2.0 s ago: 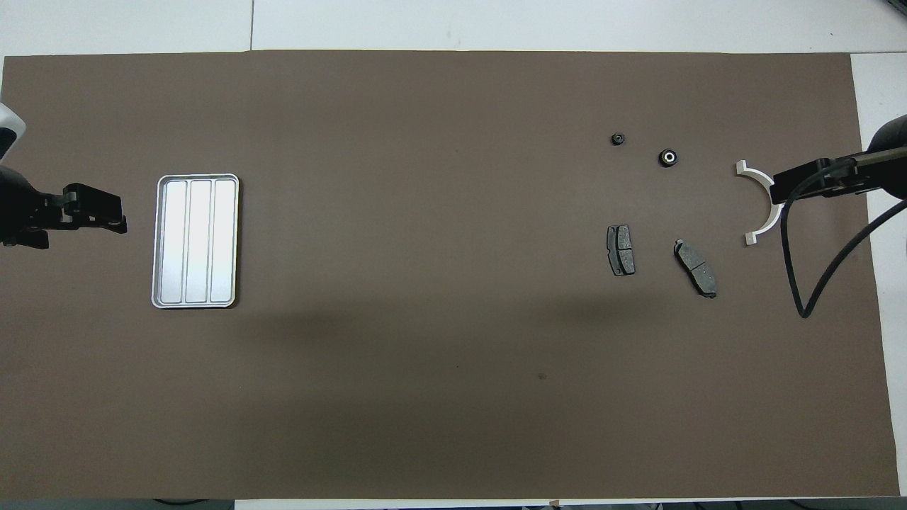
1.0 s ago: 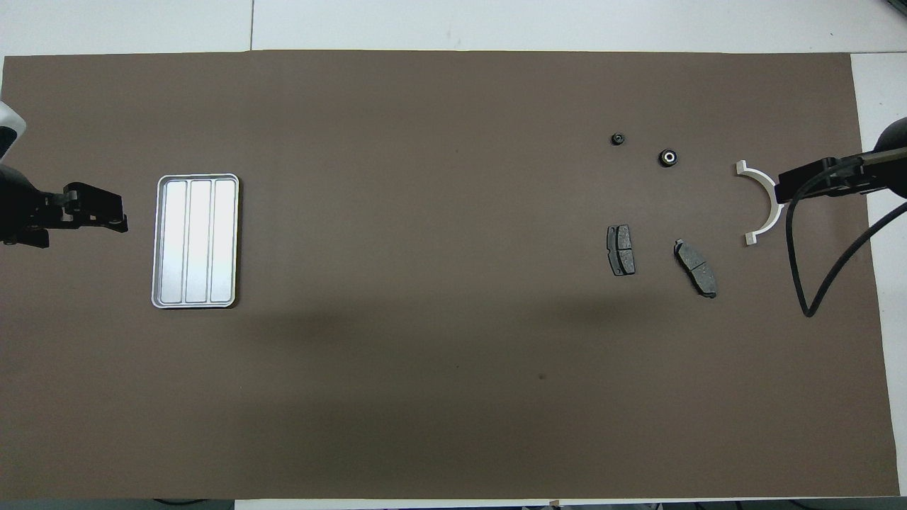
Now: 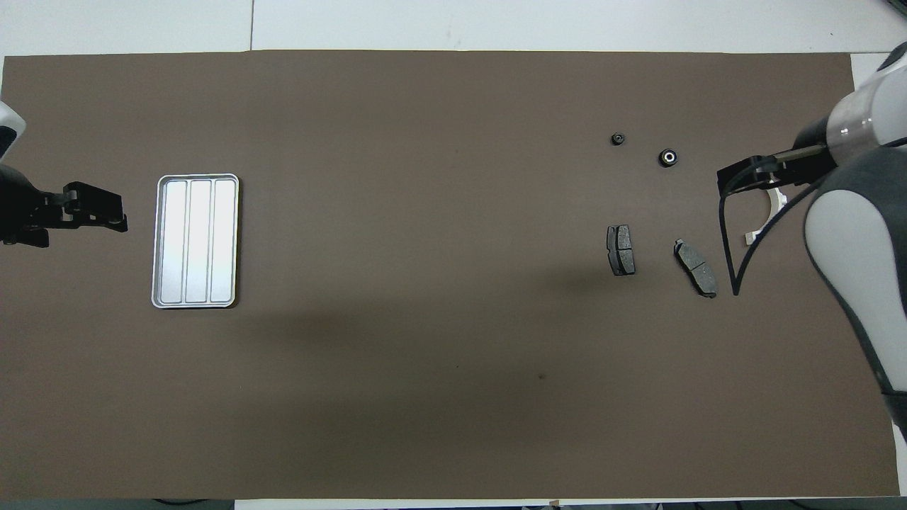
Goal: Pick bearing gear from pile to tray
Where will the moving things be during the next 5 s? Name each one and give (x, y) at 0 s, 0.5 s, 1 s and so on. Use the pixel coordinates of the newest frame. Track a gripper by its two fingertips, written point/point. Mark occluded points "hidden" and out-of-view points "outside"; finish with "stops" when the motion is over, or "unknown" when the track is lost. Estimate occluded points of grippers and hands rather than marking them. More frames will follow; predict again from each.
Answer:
robot's left gripper: (118, 223)/(44, 238) (124, 223)/(49, 237) (118, 223)/(43, 238) (103, 221)/(28, 238) (99, 217)/(24, 234) (89, 214)/(14, 232) stops
robot's right gripper: (791, 177)/(721, 188) (707, 166)/(651, 175) (664, 144)/(614, 152) (647, 133)/(599, 141) (639, 136)/(597, 141) (636, 139)/(603, 142) (624, 140)/(612, 141) (630, 143)/(617, 144) (620, 153)/(604, 154) (447, 239)/(430, 232) (400, 265)/(387, 258)

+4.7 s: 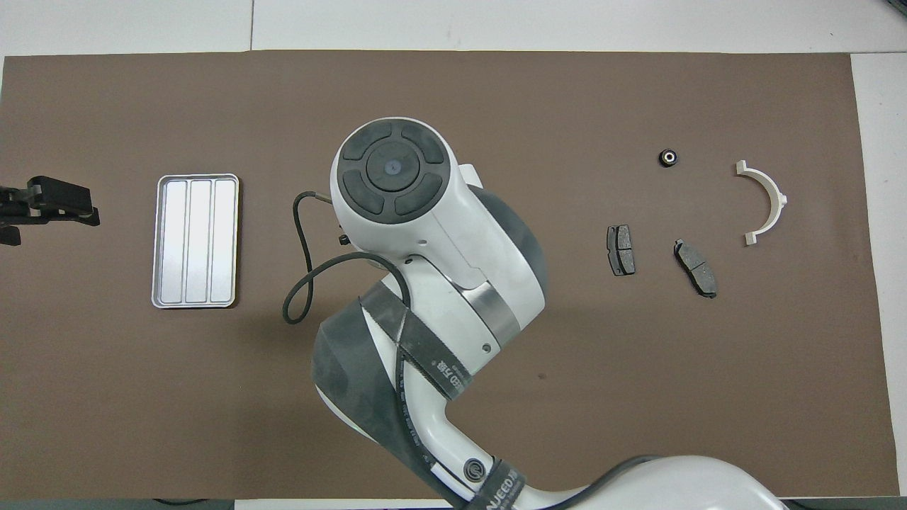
robot's left gripper: (89, 217)/(15, 235) (91, 218)/(17, 237) (93, 223)/(19, 242) (93, 225)/(20, 244) (95, 223)/(22, 242) (203, 216)/(140, 237) (369, 221)/(320, 245) (394, 235)/(350, 259) (400, 249)/(360, 269) stops
robot's right gripper: (408, 257)/(393, 250) (388, 271)/(376, 264) (385, 261)/(374, 255) (387, 261)/(375, 254) (429, 252)/(386, 227) (539, 172)/(477, 166) (678, 124)/(621, 137) (692, 140)/(640, 150) (699, 147)/(649, 155) (697, 160)/(649, 167) (697, 159)/(652, 165)

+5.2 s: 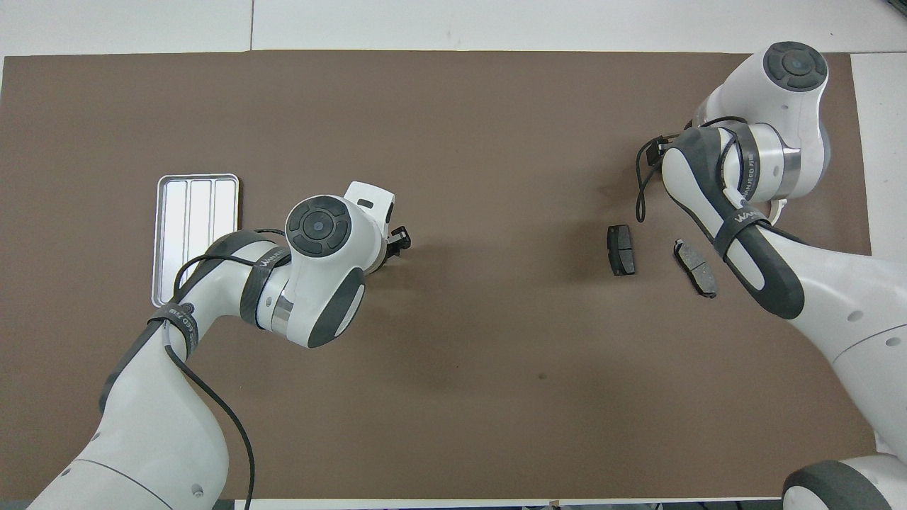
small black bearing gear: hidden hidden (242, 244) (193, 254) (192, 271) (194, 275) (194, 275) (194, 275) (194, 275) (194, 275) hidden
robot's left gripper: (392, 248)/(361, 264) (378, 254)/(367, 260) (258, 242)/(244, 246) (187, 250)/(174, 252) (192, 267)/(179, 268) (194, 271)/(181, 273) (196, 271)/(184, 272) (202, 271)/(181, 274) (203, 246)/(151, 253) (234, 234)/(183, 247) (353, 243)/(306, 265)
robot's right gripper: (698, 160)/(658, 164) (697, 161)/(662, 165) (687, 161)/(669, 162) (694, 153)/(675, 155) (609, 181)/(585, 180) (451, 250)/(430, 240) (410, 266)/(394, 256) (399, 271)/(385, 261) (402, 270)/(384, 259) (445, 227)/(404, 198) (546, 171)/(495, 154)

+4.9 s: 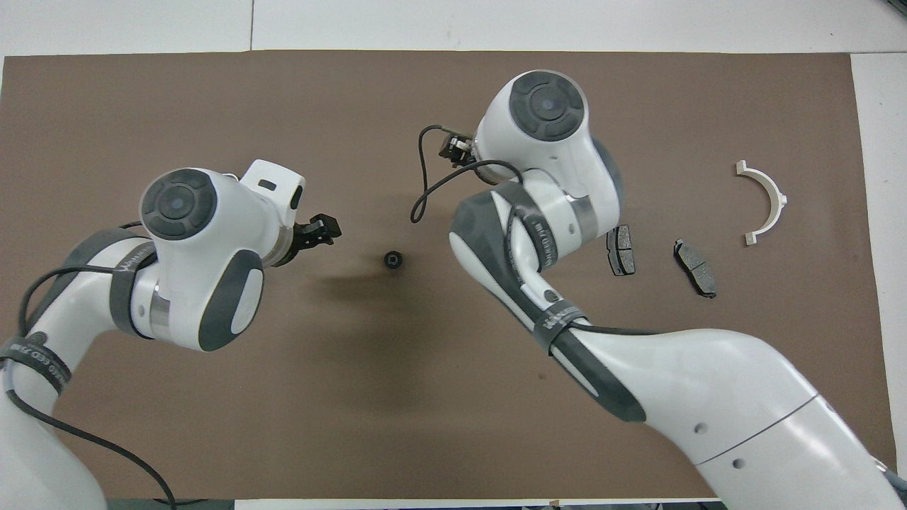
larger black bearing gear: (393, 259) hidden hidden hidden hidden (269, 221) (206, 220) (195, 221) stops
robot's left gripper: (327, 237)/(278, 258) (419, 259)/(376, 282) (410, 252)/(371, 273) (408, 252)/(375, 271) (392, 257)/(376, 265) (294, 224)/(275, 232) (201, 218)/(182, 223) (195, 220)/(177, 224) (200, 221)/(182, 225) (203, 224)/(185, 228) (211, 221)/(174, 229)
robot's right gripper: (511, 185)/(463, 163) (680, 132)/(623, 132) (779, 139)/(711, 145) (857, 168)/(779, 179) (891, 180)/(808, 193) (869, 189)/(790, 200) (867, 189)/(788, 200) (863, 190)/(785, 201) stops

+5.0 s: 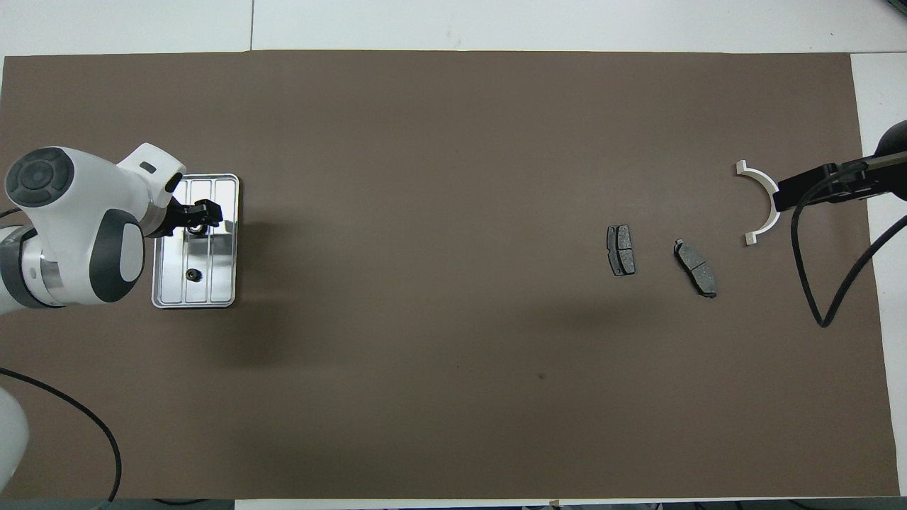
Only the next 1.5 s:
robot's left gripper: (211, 220)/(171, 229) (153, 211)/(93, 225) (107, 230)/(37, 248) (102, 228)/(30, 245)

